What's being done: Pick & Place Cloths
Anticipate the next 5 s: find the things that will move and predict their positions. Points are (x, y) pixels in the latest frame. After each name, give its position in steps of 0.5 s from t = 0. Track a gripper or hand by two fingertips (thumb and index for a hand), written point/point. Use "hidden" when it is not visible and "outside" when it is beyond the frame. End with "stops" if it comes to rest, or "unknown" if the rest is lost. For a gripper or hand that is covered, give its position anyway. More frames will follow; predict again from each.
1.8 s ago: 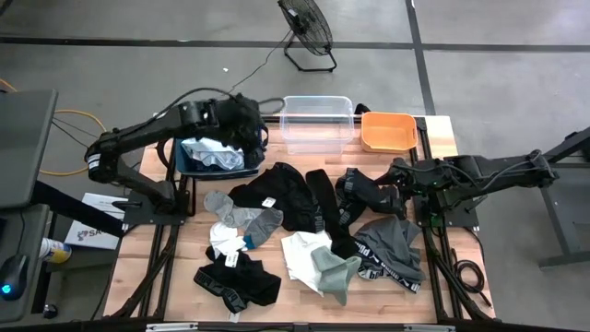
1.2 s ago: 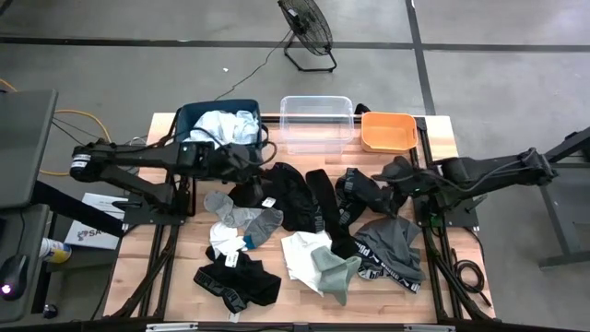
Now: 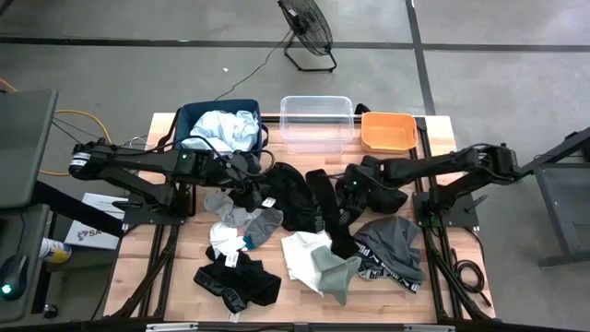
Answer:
black underwear with lettered waistband: (369, 196) (367, 195) (365, 194) (335, 169) (319, 135) (318, 123) (318, 111) (318, 105) (322, 117) (323, 122) (322, 125)
robot's right gripper: (349, 195)/(355, 178) (351, 190)/(354, 187) (347, 183)/(347, 183) (339, 151)/(339, 151) (332, 115)/(332, 115) (330, 75)/(330, 75) (322, 64)/(322, 64) (319, 88)/(319, 88) (323, 106)/(323, 106) (323, 116)/(325, 115) (323, 113)/(333, 106)

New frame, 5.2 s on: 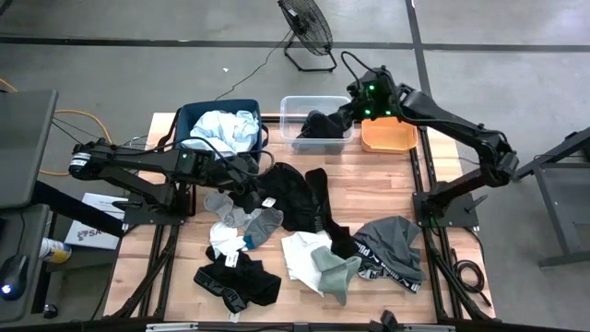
black boxer briefs: (281, 197) (281, 197) (281, 197) (281, 197) (281, 197) (281, 198) (283, 197) (297, 184) (305, 148) (311, 110) (316, 106)
robot's left gripper: (261, 184)/(265, 192) (263, 186)/(268, 193) (282, 184)/(291, 194) (290, 184)/(300, 195) (290, 191)/(298, 199) (290, 197)/(294, 199) (295, 194)/(295, 194) (301, 164)/(301, 164) (308, 113)/(308, 113) (311, 68)/(311, 68) (321, 74)/(321, 74)
robot's right gripper: (329, 117)/(339, 110) (347, 144)/(358, 136) (361, 152)/(374, 144) (367, 152)/(379, 143) (368, 153)/(379, 142) (368, 154)/(379, 142) (367, 160)/(376, 146) (364, 160)/(371, 145) (362, 157)/(370, 143) (362, 150)/(372, 137) (362, 149)/(373, 136)

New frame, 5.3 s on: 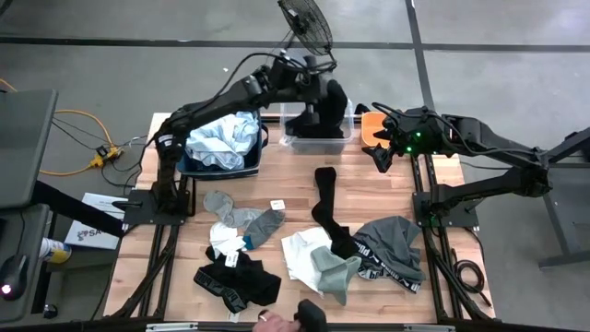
black boxer briefs: (318, 109) (317, 116) (317, 122) stops
human hand: (298, 324)/(266, 314) (296, 324)/(282, 329) outside outside outside outside outside outside outside outside outside
robot's left gripper: (332, 89)/(332, 89) (326, 96)/(326, 96) (311, 115)/(311, 115) (307, 122)/(307, 123) (306, 114)/(315, 118) (297, 116)/(308, 122) (292, 143)/(301, 154) (299, 162)/(305, 176) (308, 195)/(310, 210) (287, 205)/(291, 218) (282, 209)/(286, 221)
robot's right gripper: (362, 149)/(373, 136) (362, 149)/(373, 137) (362, 149)/(373, 136) (362, 149)/(373, 137) (364, 152)/(375, 139) (378, 168)/(388, 156) (384, 198)/(397, 188) (385, 240)/(395, 228) (386, 259)/(391, 242) (381, 265)/(384, 248) (382, 259)/(384, 254)

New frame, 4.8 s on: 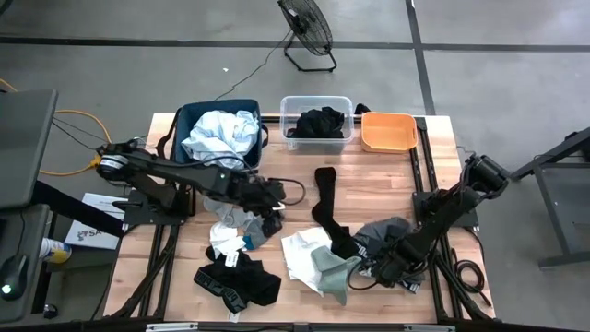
gray boxer briefs: (386, 252) (384, 247) (381, 242) (368, 216) (358, 169) (335, 149) (324, 144) (329, 148) (327, 150) (320, 139) (310, 114)
robot's left gripper: (280, 207)/(284, 219) (283, 208)/(286, 221) (292, 208)/(295, 221) (312, 197)/(313, 212) (314, 165)/(323, 187) (316, 147)/(328, 172) (322, 132)/(338, 154) (331, 138)/(343, 157) (336, 150)/(336, 151) (330, 144)/(330, 144) (308, 105)/(308, 105)
robot's right gripper: (380, 263)/(384, 251) (384, 259)/(385, 258) (382, 241)/(382, 241) (374, 211)/(374, 211) (368, 162)/(368, 162) (355, 133)/(355, 133) (334, 141)/(334, 141) (331, 150)/(331, 150) (334, 149)/(334, 148) (358, 147)/(358, 139) (372, 145)/(372, 136)

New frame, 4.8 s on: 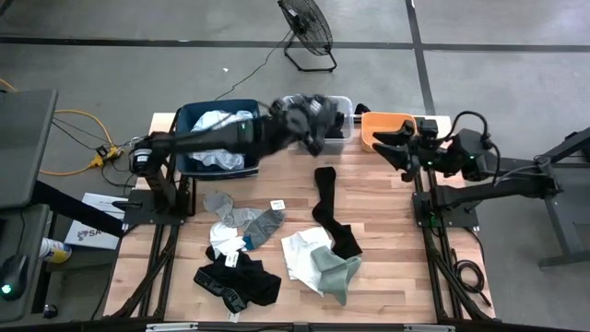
gray boxer briefs: (311, 122) (310, 108) (316, 118) (314, 116) stops
robot's left gripper: (314, 116)/(314, 116) (308, 99)/(308, 99) (316, 115)/(316, 115) (311, 116)/(311, 116) (312, 120)/(313, 121) (309, 119)/(322, 122) (304, 105)/(318, 108) (298, 99)/(311, 105) (262, 105)/(276, 118) (263, 106)/(274, 122) (267, 112)/(276, 128)
robot's right gripper: (372, 144)/(371, 135) (370, 149)/(370, 140) (369, 151)/(370, 141) (369, 149)/(370, 140) (368, 148)/(371, 139) (368, 148)/(371, 139) (365, 149)/(368, 141) (350, 149)/(352, 141) (318, 122)/(319, 122) (296, 106)/(296, 106) (301, 125)/(301, 125)

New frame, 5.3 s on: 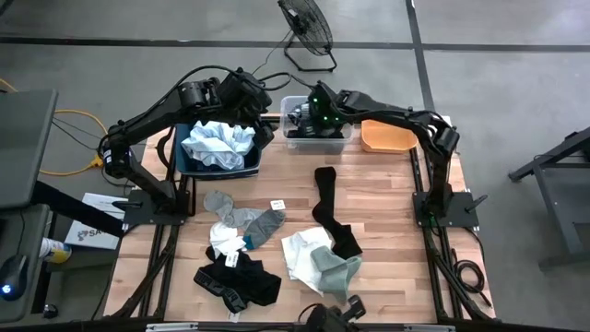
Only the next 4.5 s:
robot's left gripper: (267, 112)/(276, 128) (264, 112)/(273, 128) (259, 112)/(268, 128) (270, 138)/(277, 155) (248, 191)/(253, 206) (242, 238)/(247, 253) (235, 277)/(239, 293) (234, 280)/(234, 295) (240, 280)/(235, 294) (243, 279)/(242, 283)
robot's right gripper: (317, 124)/(317, 124) (323, 129)/(323, 129) (319, 126)/(325, 124) (326, 142)/(336, 135) (337, 161)/(346, 150) (342, 182)/(347, 168) (345, 190)/(348, 175) stops

